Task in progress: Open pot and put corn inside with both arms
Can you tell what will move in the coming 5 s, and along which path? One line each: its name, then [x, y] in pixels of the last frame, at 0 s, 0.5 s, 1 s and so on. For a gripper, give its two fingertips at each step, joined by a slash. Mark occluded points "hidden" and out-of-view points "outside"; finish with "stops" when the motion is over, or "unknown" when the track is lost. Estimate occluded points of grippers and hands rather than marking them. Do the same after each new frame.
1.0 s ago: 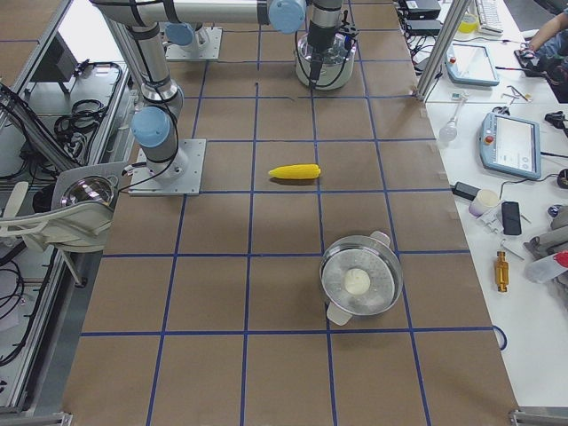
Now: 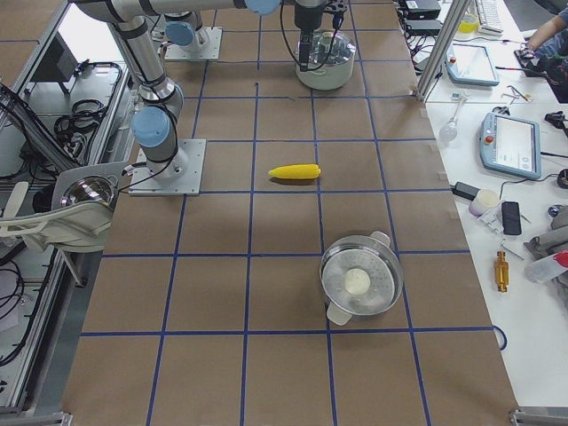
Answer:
yellow corn cob: [296, 172] [296, 172] [296, 172] [296, 172] [296, 172] [296, 172] [296, 172] [296, 172] [296, 172] [296, 172] [304, 163]
glass pot lid: [326, 47] [326, 47] [326, 47] [326, 47] [326, 47] [326, 47] [326, 47] [326, 45] [329, 37] [330, 17] [327, 6]
left gripper: [304, 71]/[304, 66] [304, 71]/[304, 66] [304, 75]/[304, 70] [304, 80]/[304, 74] [305, 89]/[305, 83] [307, 116]/[307, 109] [307, 142]/[307, 135] [306, 165]/[306, 157] [303, 175]/[303, 165] [300, 179]/[300, 169] [307, 169]/[307, 161]

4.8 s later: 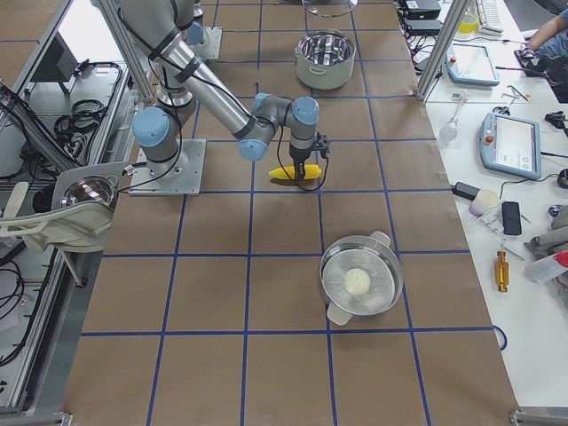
yellow corn cob: [296, 172] [312, 153] [328, 133] [331, 96] [334, 58] [335, 38] [331, 45] [327, 51] [325, 55] stops
glass pot lid: [329, 3] [325, 10] [321, 17] [318, 21] [314, 25] stops
left gripper: [299, 178]/[299, 170] [315, 160]/[315, 151] [331, 140]/[330, 131] [334, 101]/[333, 94] [338, 63]/[336, 56] [342, 40]/[339, 33] [345, 41]/[341, 34] [347, 42]/[344, 34] [347, 46]/[344, 38] [342, 54]/[340, 46] [337, 62]/[336, 55]
right gripper: outside outside [323, 15]/[322, 11] [320, 18]/[319, 14] [318, 22]/[317, 18] [316, 24]/[315, 20] outside outside outside outside outside

